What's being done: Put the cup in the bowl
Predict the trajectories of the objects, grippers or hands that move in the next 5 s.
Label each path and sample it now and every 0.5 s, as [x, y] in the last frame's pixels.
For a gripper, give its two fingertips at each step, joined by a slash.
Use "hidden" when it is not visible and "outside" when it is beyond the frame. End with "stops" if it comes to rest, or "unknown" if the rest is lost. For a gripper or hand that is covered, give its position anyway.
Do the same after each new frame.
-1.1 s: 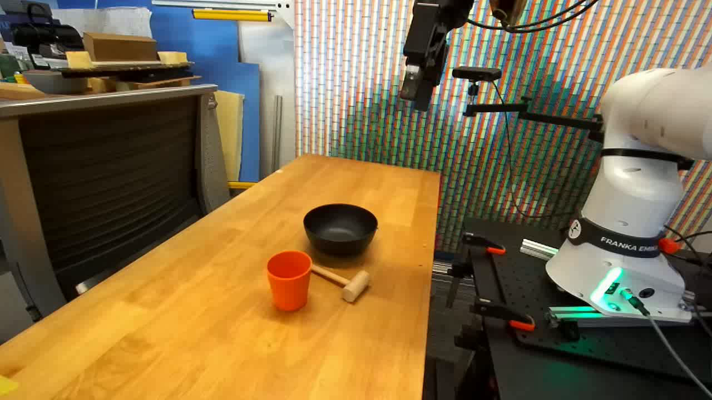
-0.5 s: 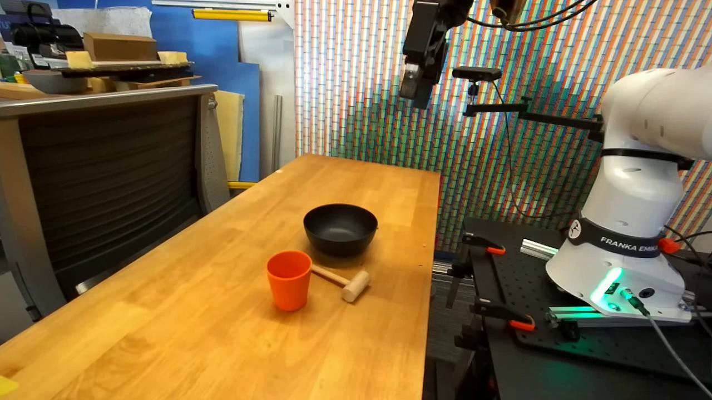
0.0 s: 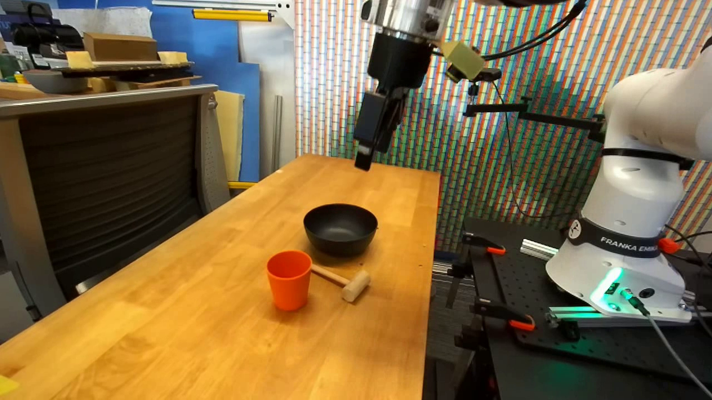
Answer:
orange plastic cup: [289, 280] [289, 280] [289, 280] [287, 279] [286, 278] [283, 265] [281, 173] [334, 182] [338, 199] [339, 216] [340, 231]
gripper: [379, 151]/[362, 168] [332, 178]/[310, 205] [309, 206]/[282, 231] [315, 234]/[284, 256] [309, 261]/[296, 270] [298, 261]/[296, 262] [297, 170]/[295, 171] [348, 173]/[346, 173] [355, 223]/[354, 224] [347, 202]/[329, 207] [361, 117]/[331, 125]

